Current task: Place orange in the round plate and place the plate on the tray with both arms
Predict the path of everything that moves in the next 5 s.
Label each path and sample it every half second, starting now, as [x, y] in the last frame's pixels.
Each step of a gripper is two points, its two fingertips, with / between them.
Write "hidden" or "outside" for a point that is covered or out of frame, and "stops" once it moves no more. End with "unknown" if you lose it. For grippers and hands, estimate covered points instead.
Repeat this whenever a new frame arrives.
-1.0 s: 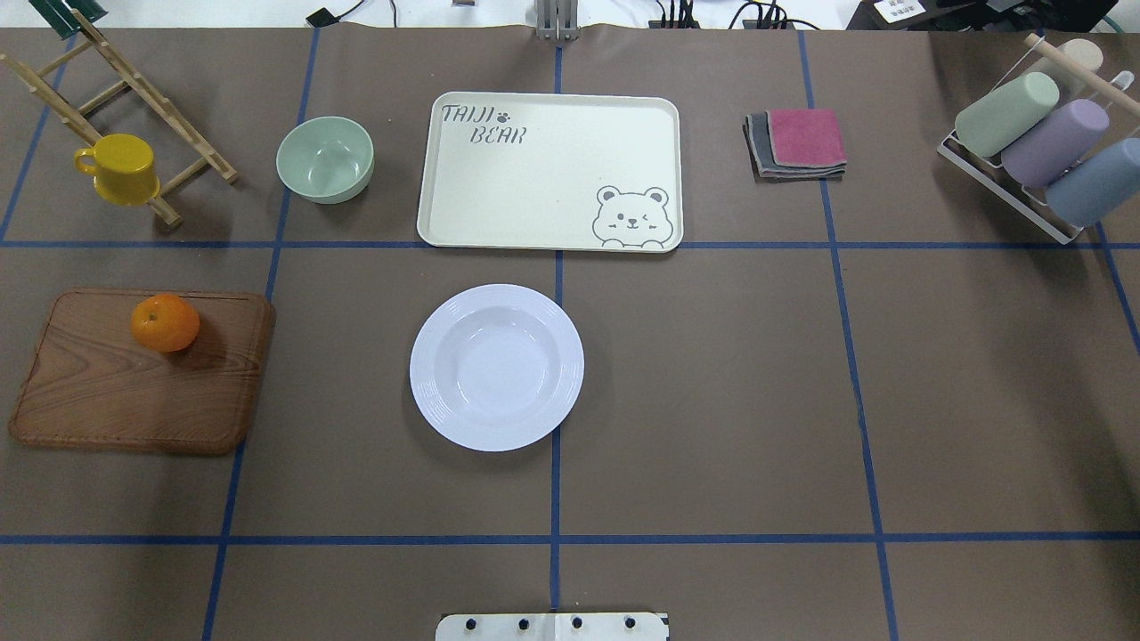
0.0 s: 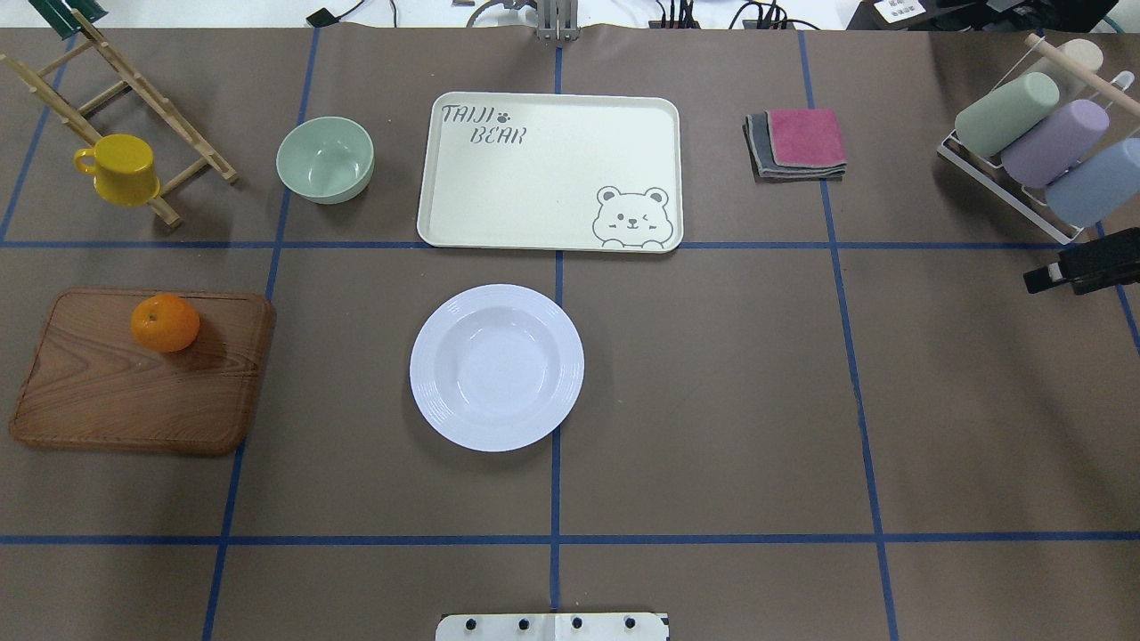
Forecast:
orange: [164, 322] [164, 322] [164, 322] [166, 323] [169, 323] [173, 324] [242, 304] [340, 307] [429, 344] [465, 377] [474, 379]
robot's left gripper: outside outside [12, 310]/[81, 306] [84, 302]/[153, 295] [118, 312]/[185, 304] [129, 326]/[193, 318] [197, 302]/[251, 289] [323, 306]/[375, 287] [408, 348]/[460, 329] [432, 383]/[486, 366] [426, 380]/[491, 359]
robot's right gripper: [1025, 287]/[1070, 291] [828, 290]/[871, 316] [682, 324]/[724, 357] [606, 355]/[653, 386] [592, 360]/[642, 391] [592, 361]/[642, 391] [570, 348]/[620, 377] [558, 324]/[608, 351] [556, 308]/[606, 336] [553, 321]/[603, 349] [537, 361]/[588, 385]

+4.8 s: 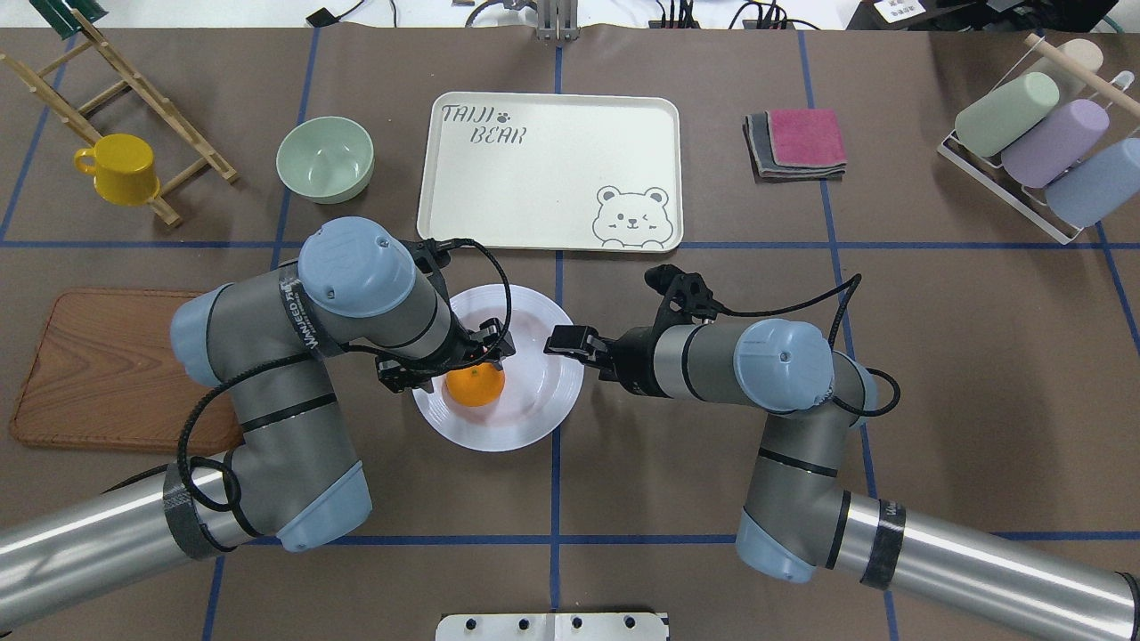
orange: [474, 379] [474, 378] [462, 371] [451, 358] [452, 313] [464, 190] [515, 140] [542, 140] [540, 147] stops
white round plate: [497, 367] [497, 367] [484, 359] [472, 347] [473, 320] [482, 203] [528, 153] [554, 152] [555, 158] stops
robot's left gripper: [429, 383]/[491, 364] [417, 362]/[483, 343] [380, 334]/[447, 317] [348, 310]/[416, 295] [294, 280]/[365, 266] [239, 254]/[310, 246] [162, 220]/[234, 224] [151, 216]/[222, 222] [148, 214]/[220, 220] [52, 203]/[123, 219] outside
robot's right gripper: [545, 346]/[596, 371] [522, 381]/[571, 402] [516, 379]/[548, 394] [525, 363]/[529, 365] [521, 330]/[523, 332] [520, 218]/[521, 221] [567, 180]/[568, 182] [569, 182]/[572, 189] [615, 211]/[661, 245] [763, 166]/[830, 188] [931, 140]/[1007, 138]

